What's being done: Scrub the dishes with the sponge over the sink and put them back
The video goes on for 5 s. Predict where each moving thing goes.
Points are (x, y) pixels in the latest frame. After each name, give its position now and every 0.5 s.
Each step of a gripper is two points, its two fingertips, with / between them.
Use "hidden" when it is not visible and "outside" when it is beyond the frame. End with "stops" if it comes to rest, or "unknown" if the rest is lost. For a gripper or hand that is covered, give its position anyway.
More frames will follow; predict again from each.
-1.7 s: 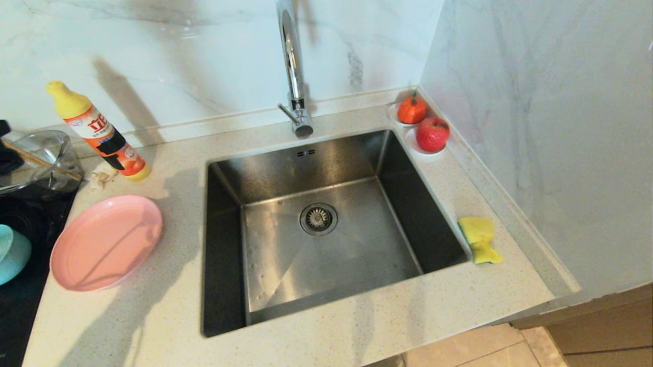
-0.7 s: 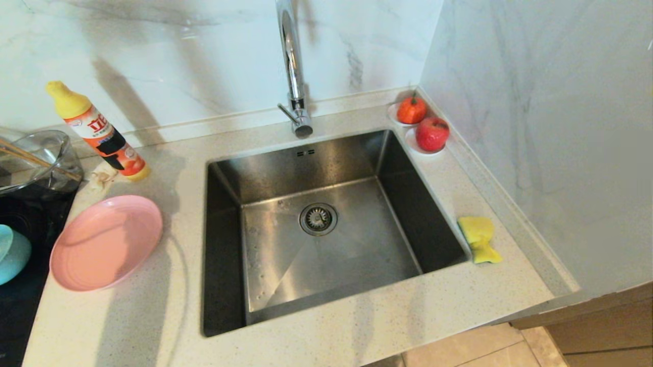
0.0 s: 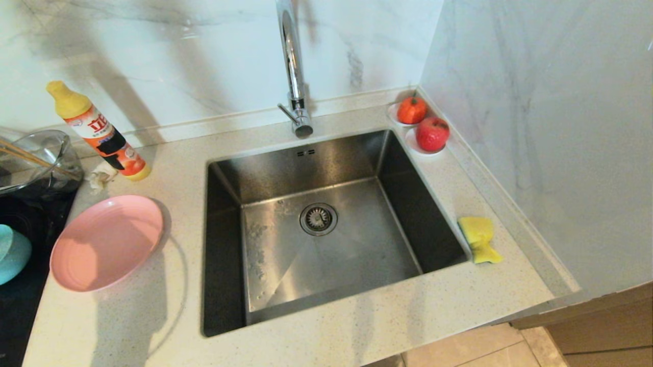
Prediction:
blue bowl: (2, 255) (2, 255) (2, 255) (2, 255) (2, 255) (2, 255) (2, 255) (1, 260) (0, 262) (0, 250) (2, 237)
robot's left gripper: outside outside outside/(2, 249) outside/(20, 241) outside/(36, 244) outside/(45, 241) (3, 260)/(51, 248) (19, 261)/(39, 256) (24, 256)/(25, 256) (4, 243)/(6, 243) (22, 219)/(24, 219)

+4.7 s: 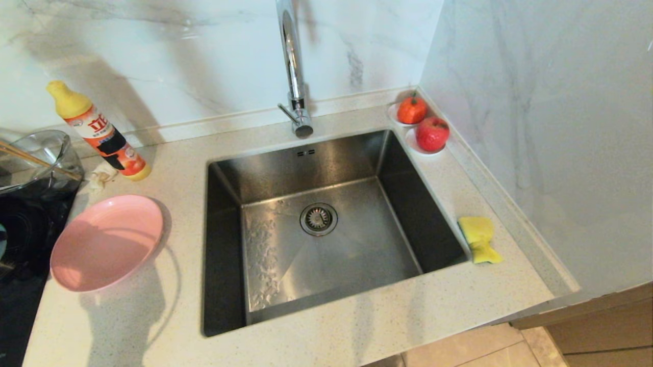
blue bowl: (0, 243) (6, 234) (43, 229) (72, 226) (94, 223) (104, 222) (115, 221) stops
robot's left gripper: (4, 235)/(5, 235) (33, 219)/(35, 218) (86, 215)/(87, 215) (120, 214)/(122, 214) (134, 214)/(136, 214) (152, 213)/(153, 212) (146, 218)/(157, 216) (122, 195)/(159, 186) (118, 156)/(142, 149) (153, 129)/(154, 129) (9, 142)/(11, 142)

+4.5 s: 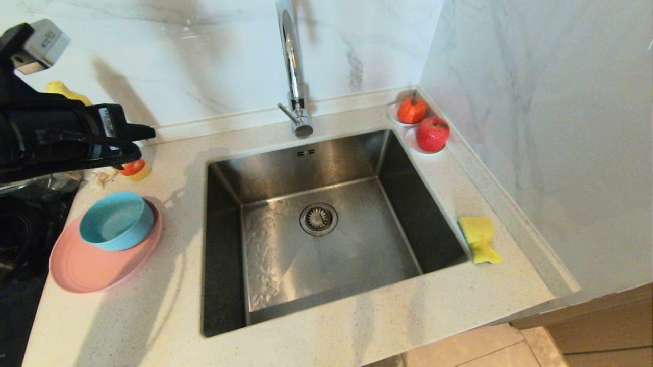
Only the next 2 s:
robot's left gripper: (152, 130)/(153, 130) outside outside outside outside

